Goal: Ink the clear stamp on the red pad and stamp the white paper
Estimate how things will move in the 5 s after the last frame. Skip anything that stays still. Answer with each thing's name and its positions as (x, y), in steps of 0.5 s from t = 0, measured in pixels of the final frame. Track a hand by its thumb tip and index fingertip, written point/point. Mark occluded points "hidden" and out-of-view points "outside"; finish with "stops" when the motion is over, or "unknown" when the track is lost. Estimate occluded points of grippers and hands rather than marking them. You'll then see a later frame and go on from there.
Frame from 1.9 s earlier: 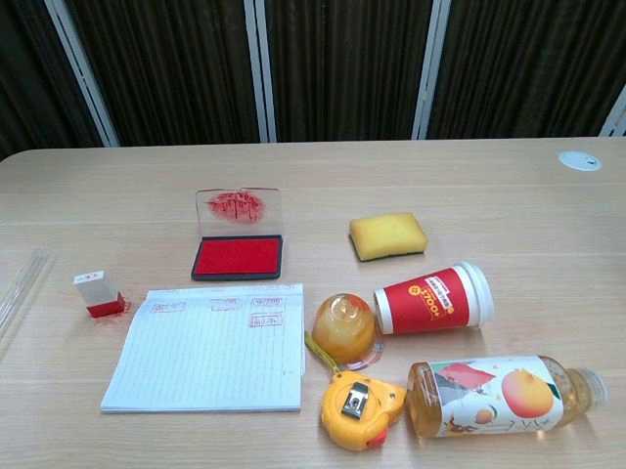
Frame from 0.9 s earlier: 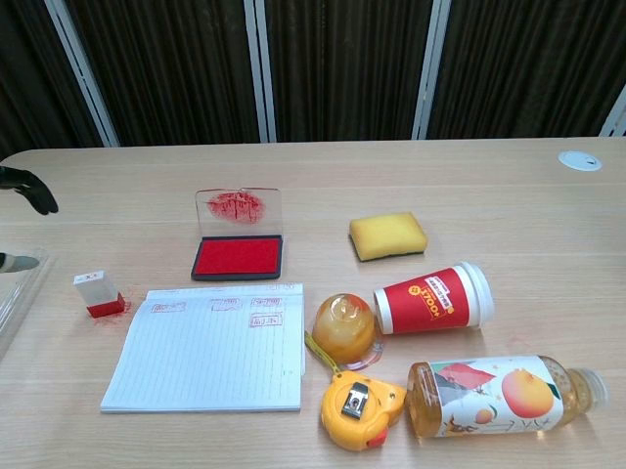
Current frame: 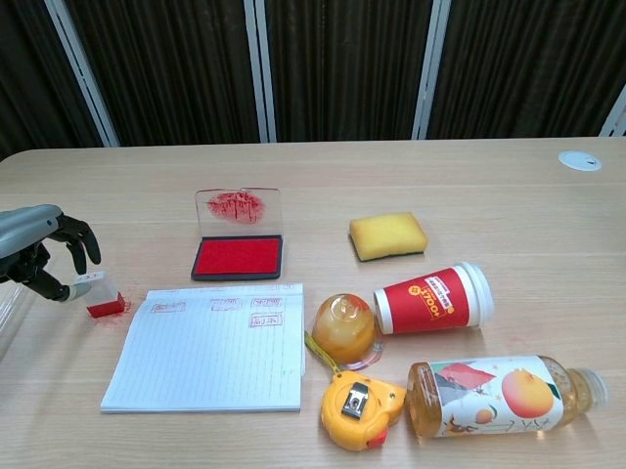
clear stamp with red base: (100, 294) (100, 294) (99, 296) (103, 287) (137, 252) (201, 223) (220, 237) (226, 242) (231, 245) stops
left robot hand: (89, 287)/(98, 263) (94, 288)/(99, 268) (100, 291)/(100, 276) (105, 282)/(103, 268) (139, 246)/(140, 232) (206, 216)/(208, 203) (225, 230)/(225, 217) (231, 234)/(232, 223) (236, 239)/(236, 226) (240, 242)/(239, 229) (241, 245)/(239, 231)

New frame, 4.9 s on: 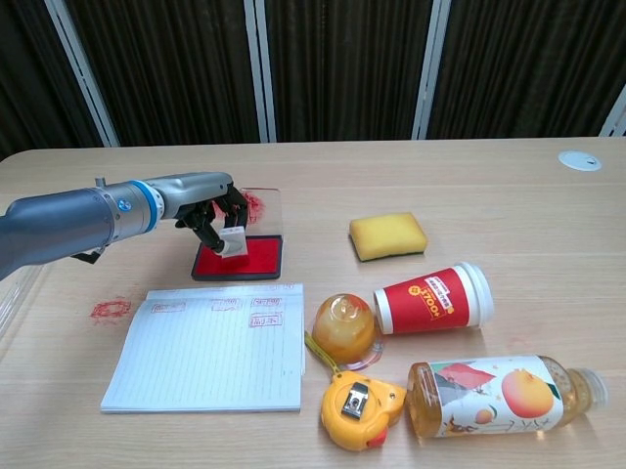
clear stamp with red base: (233, 247) (233, 247) (229, 237) (198, 265) (187, 294) (201, 301) (210, 304) (210, 309) (210, 314) stops
left robot hand: (241, 245)/(239, 231) (241, 245)/(239, 231) (235, 235)/(235, 219) (202, 264)/(206, 248) (190, 294)/(195, 278) (204, 302)/(209, 285) (215, 307)/(220, 289) (215, 312)/(220, 294) (215, 317)/(219, 299) stops

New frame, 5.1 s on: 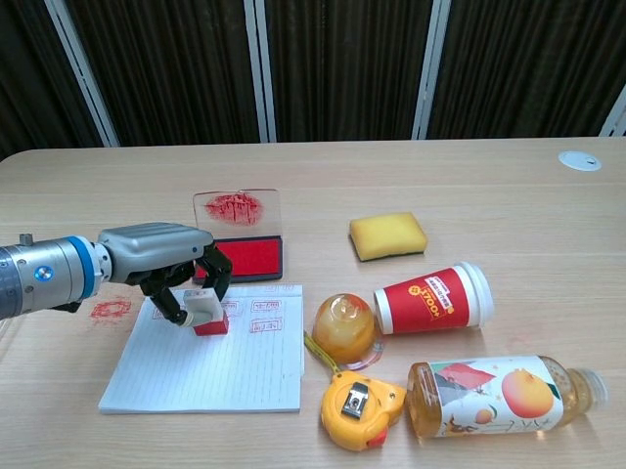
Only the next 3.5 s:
clear stamp with red base: (205, 312) (190, 230) (116, 243) (110, 274) (105, 288) stops
left robot hand: (211, 317)/(215, 298) (196, 234)/(199, 215) (122, 245)/(124, 228) (116, 277)/(119, 260) (111, 291)/(113, 275) (103, 304)/(111, 280) (88, 293)/(108, 258) (48, 259)/(103, 182)

